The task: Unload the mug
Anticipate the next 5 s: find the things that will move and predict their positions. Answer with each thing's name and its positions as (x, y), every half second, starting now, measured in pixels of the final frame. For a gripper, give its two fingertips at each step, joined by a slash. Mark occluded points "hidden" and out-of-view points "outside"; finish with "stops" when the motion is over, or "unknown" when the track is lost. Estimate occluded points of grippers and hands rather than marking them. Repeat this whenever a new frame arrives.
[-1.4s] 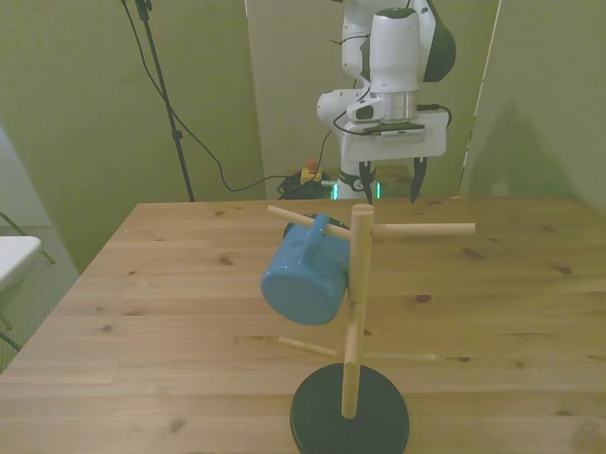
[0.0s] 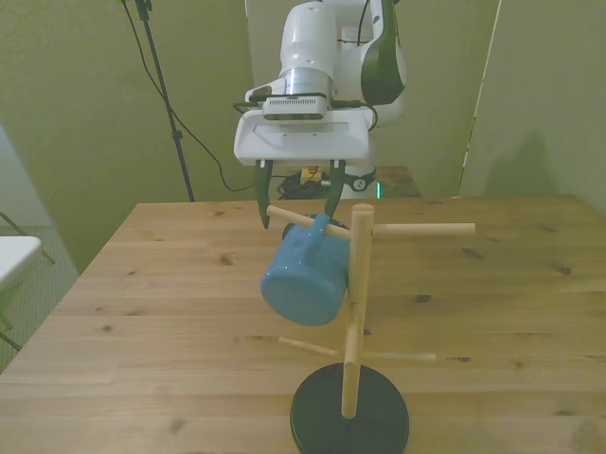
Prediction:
blue mug: (307, 270) (307, 269) (307, 269) (307, 269) (305, 268) (302, 268) (298, 261) (289, 245) (274, 221) (277, 196) (316, 173)
gripper: (265, 224)/(320, 226) (227, 229)/(289, 238) (249, 243)/(318, 255) (236, 263)/(307, 279) (238, 265)/(291, 277) (257, 269)/(282, 274) (267, 269)/(268, 269) (260, 249)/(260, 249) (244, 225)/(244, 225) (215, 203)/(215, 203) (295, 170)/(295, 170)

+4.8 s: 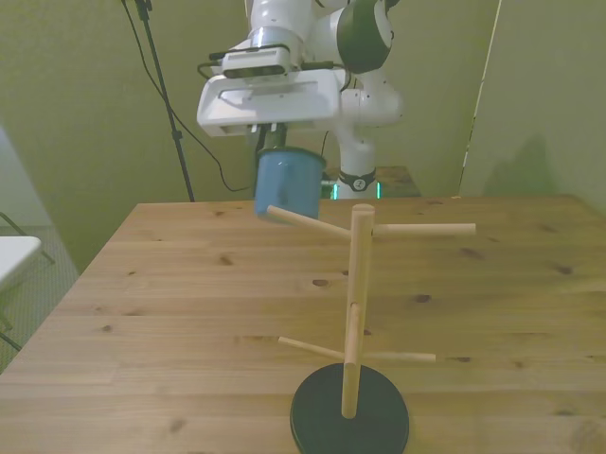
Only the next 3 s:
blue mug: (289, 185) (348, 179) (359, 225) (359, 241) (358, 247) stops
gripper: (261, 192)/(261, 192) (334, 182)/(334, 182) (340, 236)/(340, 236) (338, 254)/(338, 254) (340, 253)/(340, 253) (336, 252)/(336, 252) (329, 251)/(344, 250)

